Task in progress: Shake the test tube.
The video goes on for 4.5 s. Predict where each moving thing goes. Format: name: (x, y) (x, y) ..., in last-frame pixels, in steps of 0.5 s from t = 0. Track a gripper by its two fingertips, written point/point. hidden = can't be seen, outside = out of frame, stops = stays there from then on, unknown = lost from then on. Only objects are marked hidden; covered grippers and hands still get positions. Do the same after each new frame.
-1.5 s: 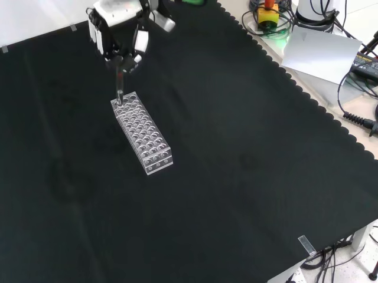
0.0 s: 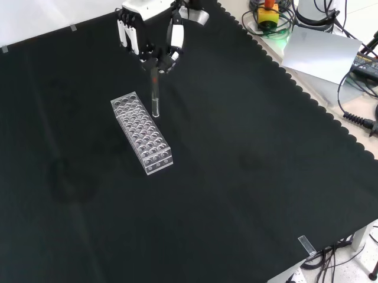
clear test tube: (155, 88) (141, 69) (128, 45) (125, 35) (131, 49) (143, 72) (144, 72) (129, 48) (124, 35) (131, 55)
black and white robot gripper: (149, 66)/(159, 69) (135, 48)/(146, 52) (122, 25)/(132, 28) (119, 16)/(129, 19) (125, 30)/(135, 33) (138, 52)/(148, 55) (139, 52)/(149, 55) (123, 29)/(133, 33) (118, 17)/(128, 20) (125, 35)/(135, 39)

